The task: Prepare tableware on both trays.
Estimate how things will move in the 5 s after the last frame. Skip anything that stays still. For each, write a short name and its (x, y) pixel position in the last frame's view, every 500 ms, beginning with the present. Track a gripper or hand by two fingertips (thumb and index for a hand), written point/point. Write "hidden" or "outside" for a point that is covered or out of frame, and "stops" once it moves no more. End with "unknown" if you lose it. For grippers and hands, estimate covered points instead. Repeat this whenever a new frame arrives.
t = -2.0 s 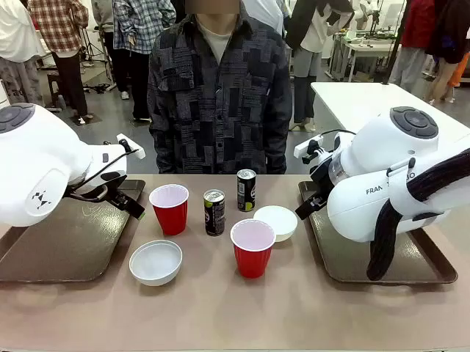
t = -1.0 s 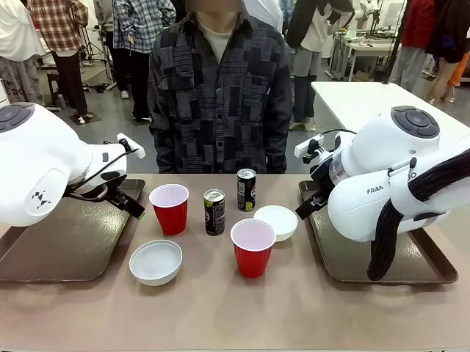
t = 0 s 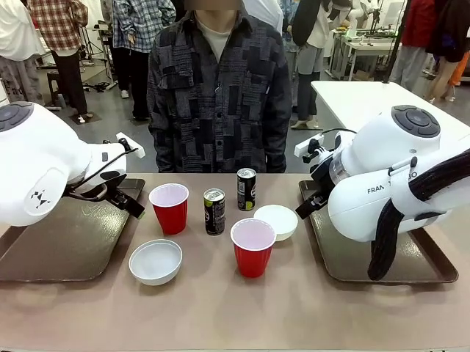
hand on the left: outside outside outside outside outside outside outside outside outside (167, 154)/(164, 161) (183, 178)/(149, 208)
robot's left gripper: (141, 217)/(117, 202) (141, 217)/(117, 202) (133, 210)/(110, 196) (60, 221)/(37, 199) (59, 222)/(36, 201) (39, 202)/(29, 200) outside outside outside stops
robot's right gripper: (325, 199)/(300, 215) (325, 199)/(300, 215) (338, 192)/(312, 209) (427, 209)/(388, 228) (430, 209)/(391, 228) (469, 211)/(438, 201) outside outside outside outside outside

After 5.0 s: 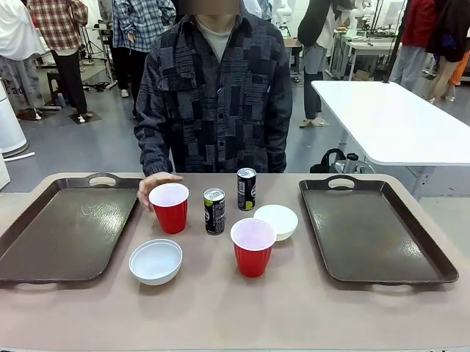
red plastic cup: (170, 209) (171, 209) (193, 137) (209, 80) (170, 105) (84, 163) (55, 191) (52, 195) stops
hand on the left: (183, 178)/(149, 208) (189, 203)/(161, 227) (190, 138)/(193, 155) (189, 87)/(217, 97) (162, 110)/(172, 121) (103, 162)/(70, 177) (79, 193)/(42, 200) (76, 159)/(70, 165) outside outside outside
robot's right gripper: outside outside/(435, 169) (403, 176)/(361, 170) (359, 183)/(319, 182) (359, 182)/(320, 181) (326, 198)/(290, 196) (311, 219)/(277, 218) (298, 230)/(273, 229) (293, 234)/(285, 233) (290, 233)/(288, 233) (296, 220)/(295, 220)

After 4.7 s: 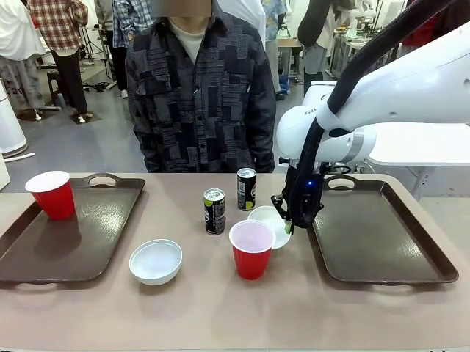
black soda can: (246, 189) (246, 189) (246, 189) (247, 189) (251, 187) (254, 185) (314, 185) (345, 191) (361, 196) stops
white bowl: (269, 227) (286, 214) (303, 201) (326, 196) (357, 202) (387, 208) (397, 224) (406, 238) (410, 247) (386, 241) (369, 239)
hand on the right: outside outside outside (257, 164)/(260, 169) (251, 172)/(256, 178) (244, 180)/(253, 186) (301, 187)/(320, 188) (329, 188)/(354, 183) (343, 189)/(372, 178) outside outside
robot's right gripper: (290, 232)/(289, 232) (307, 208)/(305, 208) (345, 201)/(343, 201) (341, 200)/(339, 200) (392, 212)/(391, 212) (423, 218)/(422, 218) (423, 232)/(422, 231) (452, 255)/(449, 254) (441, 252)/(439, 251) (405, 241)/(404, 241) (392, 251)/(390, 250)

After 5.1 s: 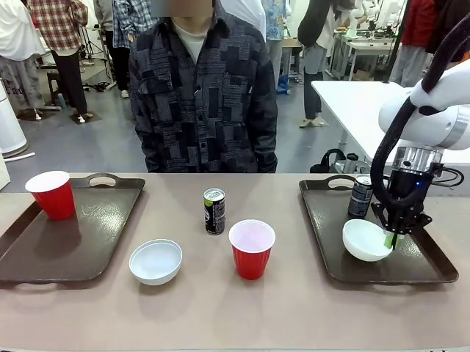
black soda can: (214, 212) (214, 212) (214, 212) (214, 212) (214, 212) (214, 202) (214, 177) (214, 152) (216, 126) (222, 100) (218, 101)
hand on the left: outside outside outside outside outside (195, 165)/(192, 178) (205, 148)/(207, 163) (216, 131)/(222, 148) (221, 111)/(234, 128) (219, 87)/(239, 101) (211, 89)/(233, 103)
robot's left gripper: outside outside outside outside outside outside outside outside outside (14, 131)/outside (63, 157)/(36, 158)
robot's right gripper: (395, 251)/(385, 248) (404, 247)/(373, 238) (408, 223)/(372, 215) (424, 200)/(380, 196) (430, 195)/(383, 191) (430, 196)/(384, 192) (430, 196)/(384, 192) (446, 197)/(410, 170) outside outside outside

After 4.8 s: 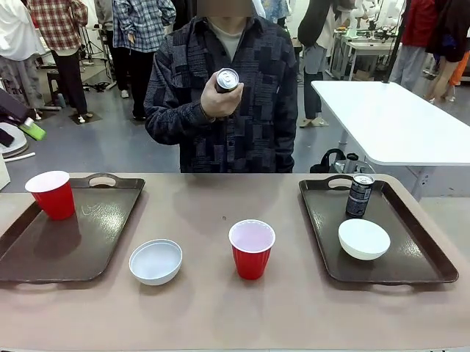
black soda can: (225, 85) (207, 124) (151, 174) (96, 214) (91, 225) stops
hand on the left: (218, 73)/(242, 85) (199, 113)/(219, 130) (154, 167)/(150, 180) (110, 209)/(83, 223) (113, 209)/(85, 214) outside outside outside outside outside outside
robot's left gripper: (44, 141)/(17, 148) (81, 185)/(55, 178) (87, 214)/(62, 203) (4, 226)/outside (4, 227)/outside (5, 227)/outside (74, 235)/(49, 215) (109, 238)/(79, 220) (110, 239)/(80, 222) (137, 248)/(104, 237) (153, 261)/(120, 248)

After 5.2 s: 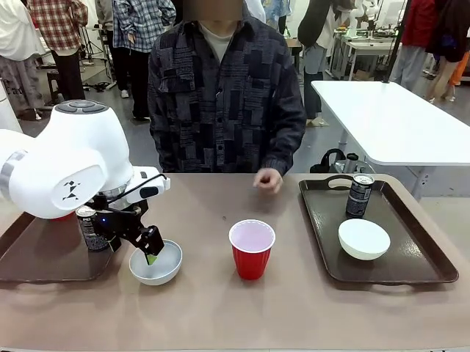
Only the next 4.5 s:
red plastic cup: (252, 249) (251, 249) (242, 194) (224, 116) (230, 97) (293, 153) (330, 193) (332, 202) stops
pale gray bowl: (156, 262) (156, 262) (156, 262) (148, 253) (113, 228) (50, 209) (22, 204) (22, 206) (24, 215) (31, 225)
hand on the right: (255, 185)/(261, 187) (242, 219)/(269, 237) (226, 194)/(255, 210) (230, 120)/(219, 135) (249, 100)/(219, 112) (287, 151)/(298, 165) (309, 185)/(341, 192) (315, 181)/(334, 176) outside outside
robot's left gripper: (153, 263)/(120, 251) (144, 263)/(136, 260) (141, 266)/(139, 265) (135, 255)/(133, 254) (98, 228)/(96, 227) (33, 205)/(31, 205) (7, 212)/(5, 212) (1, 212)/outside (2, 219)/outside (12, 230)/(10, 230)

